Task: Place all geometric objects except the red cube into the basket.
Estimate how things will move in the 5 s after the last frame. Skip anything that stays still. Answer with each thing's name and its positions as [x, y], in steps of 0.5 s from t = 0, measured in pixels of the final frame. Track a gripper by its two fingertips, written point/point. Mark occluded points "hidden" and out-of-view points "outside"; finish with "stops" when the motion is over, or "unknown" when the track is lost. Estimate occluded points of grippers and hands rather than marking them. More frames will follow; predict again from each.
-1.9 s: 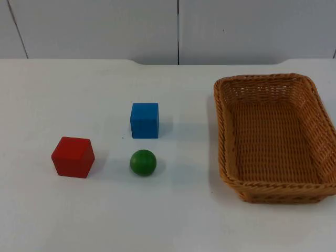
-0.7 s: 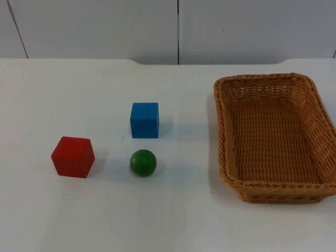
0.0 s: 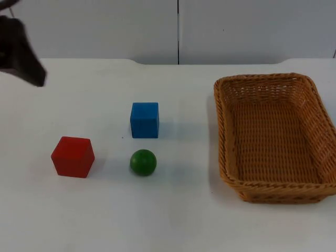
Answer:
blue cube: [145, 120] [145, 120] [145, 120] [145, 120] [142, 75] [154, 17] [249, 82] [272, 104] [269, 111] [266, 115] [266, 115]
robot's left gripper: outside/[28, 84] [79, 83]/[124, 84] [123, 92]/[163, 94] [127, 119]/[166, 120] [134, 105]/[157, 104] [147, 13]/[173, 17] [252, 78]/[276, 89] [275, 94]/[298, 105] [269, 101]/[289, 115] [266, 83]/[299, 103] [210, 58]/[247, 72]

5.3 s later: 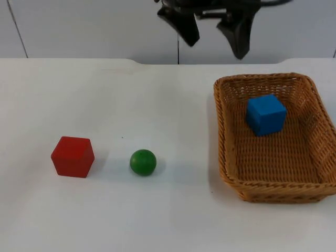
robot's left gripper: [200, 44]/[238, 53] [162, 42]/[202, 53] [3, 86]/[53, 95] outside outside outside outside outside outside outside outside
robot's right gripper: outside outside outside outside outside [304, 95]/outside [162, 157]/[184, 117] [130, 174]/[153, 136] [125, 165]/[143, 143] [125, 167]/[143, 143] [131, 175]/[144, 158]

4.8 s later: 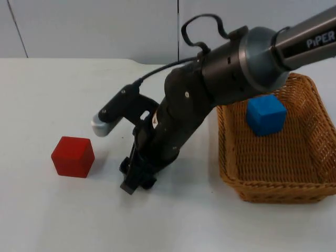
robot's right gripper: [130, 181]/[147, 157] [127, 123]/[143, 107] [189, 71]/[207, 52] [271, 127]/[291, 112] [289, 136]/[310, 126] [270, 163]/[289, 154] [276, 97]/[307, 86] outside outside outside outside

